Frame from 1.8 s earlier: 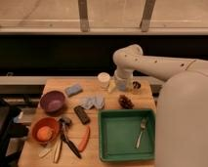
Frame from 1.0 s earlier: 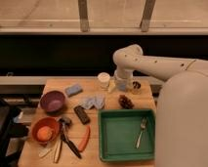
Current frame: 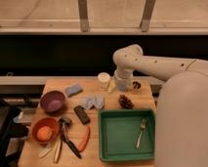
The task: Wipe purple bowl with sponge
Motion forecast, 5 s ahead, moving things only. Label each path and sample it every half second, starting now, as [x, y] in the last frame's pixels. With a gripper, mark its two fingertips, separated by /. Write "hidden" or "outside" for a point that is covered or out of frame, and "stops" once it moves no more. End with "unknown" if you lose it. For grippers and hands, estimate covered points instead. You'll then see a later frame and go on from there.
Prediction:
robot's right gripper: [112, 92]/[131, 87] [112, 92]/[131, 86] [100, 89]/[116, 78] [83, 88]/[95, 74] [82, 88]/[95, 74] [79, 90]/[88, 75] [76, 90]/[83, 75] [75, 90]/[81, 75] [74, 91]/[79, 76] [77, 92]/[80, 76] [75, 93]/[78, 78]

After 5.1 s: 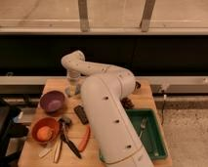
blue sponge: [74, 90] [74, 90] [74, 90] [71, 91] [65, 90] [58, 90] [54, 90] [53, 92] [50, 99] [52, 96] [50, 96]
robot's right gripper: [74, 94]/[77, 79] [74, 97]/[76, 83] [75, 94]/[76, 89] [78, 87]/[78, 86] [77, 79]/[77, 79] [62, 86]/[63, 85] [58, 91]/[58, 90] [58, 92]/[58, 91] [52, 100]/[53, 99] [58, 97]/[58, 96] [54, 94]/[54, 93]

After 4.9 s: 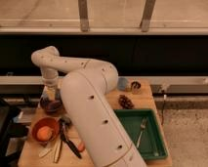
blue sponge: [51, 95] [45, 101] [50, 102] [51, 99] [49, 99] [52, 100] [50, 96] [44, 96] [45, 96] [47, 96] [48, 97]
robot's right gripper: [56, 95]/[56, 94] [47, 98]/[47, 97] [54, 105]/[54, 104] [57, 97]/[57, 96] [51, 97]/[51, 97] [55, 101]/[56, 100] [53, 95]/[54, 94] [47, 95]/[47, 94] [55, 101]/[55, 100] [55, 98]/[55, 97] [47, 98]/[48, 97]

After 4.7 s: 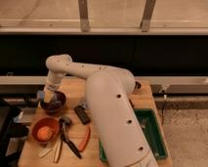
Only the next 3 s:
blue sponge: [47, 96] [49, 98] [51, 99] [48, 96] [46, 100] [48, 101] [50, 97]
robot's right gripper: [50, 96]/[51, 95] [49, 101]/[49, 100] [53, 100]/[53, 99] [52, 95]/[52, 94] [46, 100]/[46, 99] [51, 100]/[51, 99] [51, 95]/[52, 94]

